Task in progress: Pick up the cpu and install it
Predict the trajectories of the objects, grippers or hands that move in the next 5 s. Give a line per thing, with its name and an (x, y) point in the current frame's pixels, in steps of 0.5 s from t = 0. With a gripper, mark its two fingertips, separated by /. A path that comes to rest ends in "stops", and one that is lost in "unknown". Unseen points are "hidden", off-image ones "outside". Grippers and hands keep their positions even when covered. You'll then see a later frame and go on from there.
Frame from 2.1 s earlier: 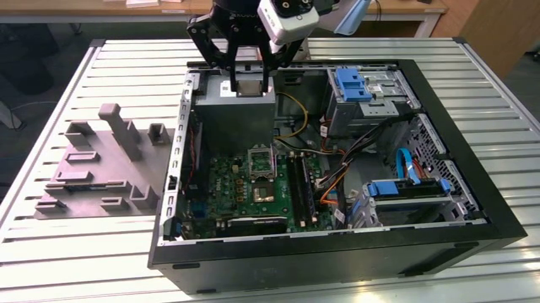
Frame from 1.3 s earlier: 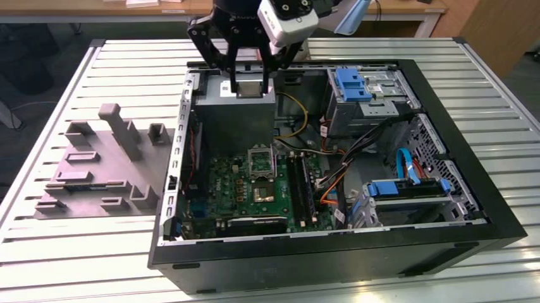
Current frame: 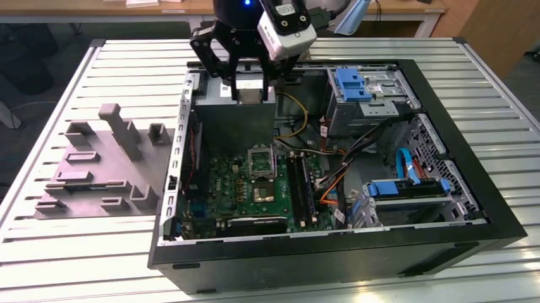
silver square CPU chip: (250, 96) (250, 97) (250, 98) (250, 100) (250, 103) (250, 106) (251, 109) (251, 111) stops
gripper: (265, 100)/(239, 100) (265, 101)/(240, 102) (265, 103)/(240, 103) (265, 103)/(240, 104) (265, 105)/(240, 106) (265, 108)/(240, 109) (266, 112)/(241, 113) (266, 115)/(241, 116) stops

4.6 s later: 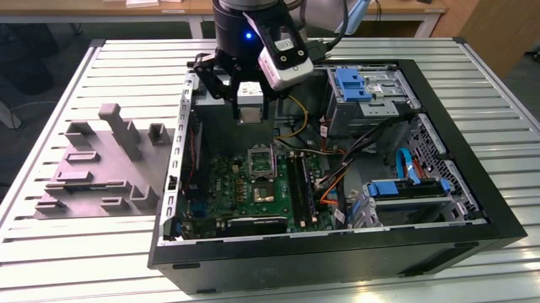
silver square CPU chip: (251, 115) (251, 115) (251, 116) (251, 117) (252, 121) (254, 125) (256, 128) (257, 133) (257, 138) stops
gripper: (266, 118)/(241, 119) (266, 118)/(241, 119) (266, 119)/(241, 119) (266, 120)/(241, 121) (267, 124)/(242, 125) (269, 128)/(244, 129) (271, 131)/(248, 133) (272, 137)/(249, 138) (273, 141)/(249, 143) stops

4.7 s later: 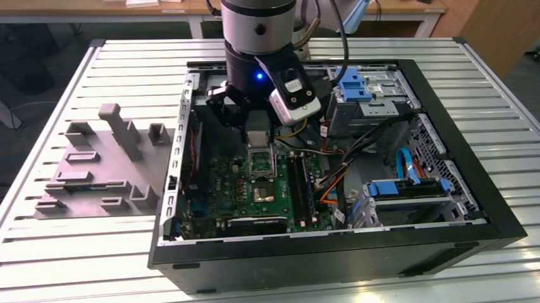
silver square CPU chip: (257, 138) (257, 140) (257, 143) (258, 146) (258, 150) (258, 151) (257, 153) stops
gripper: (273, 142)/(249, 143) (273, 142)/(249, 143) (273, 146)/(250, 147) (273, 149)/(250, 151) (273, 153)/(250, 154) (273, 155)/(250, 156) (273, 156)/(251, 157) stops

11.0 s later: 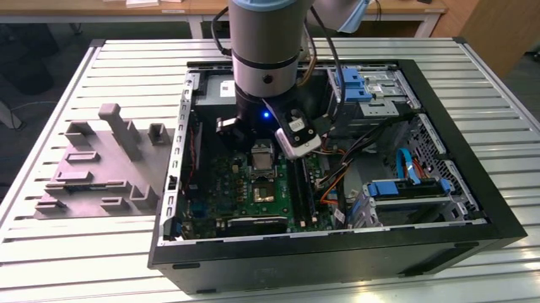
silver square CPU chip: (262, 161) (262, 164) (262, 167) (262, 169) (262, 169) (262, 169) (262, 171) (262, 173) stops
gripper: (277, 165)/(256, 166) (277, 167)/(256, 169) (278, 170)/(256, 172) (277, 171)/(256, 173) (278, 171)/(256, 173) (277, 171)/(256, 173) (278, 174)/(256, 175) stops

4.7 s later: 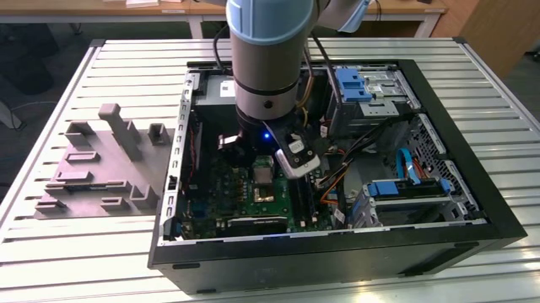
silver square CPU chip: (262, 175) (263, 176) (263, 178) (263, 181) (263, 183) (263, 185) (263, 186) (263, 188) stops
gripper: (278, 178)/(257, 179) (278, 179)/(257, 180) (278, 182)/(257, 183) (278, 185)/(257, 187) (278, 187)/(258, 188) (278, 188)/(258, 189) (278, 189)/(258, 190) stops

